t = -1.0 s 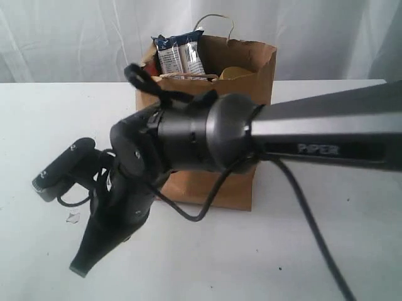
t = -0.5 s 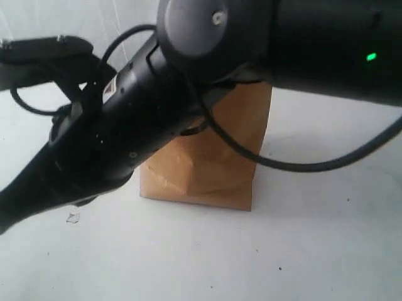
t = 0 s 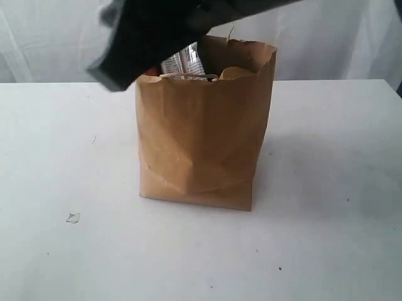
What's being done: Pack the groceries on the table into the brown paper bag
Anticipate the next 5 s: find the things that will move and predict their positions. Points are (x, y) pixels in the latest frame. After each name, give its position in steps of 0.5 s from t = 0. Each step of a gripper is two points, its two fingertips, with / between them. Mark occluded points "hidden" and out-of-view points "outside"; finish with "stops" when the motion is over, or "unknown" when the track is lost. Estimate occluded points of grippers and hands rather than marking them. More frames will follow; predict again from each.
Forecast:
robot's right gripper: (118, 20)/(120, 18) outside (194, 52)/(212, 41) (244, 39)/(254, 33) outside outside outside outside outside outside outside

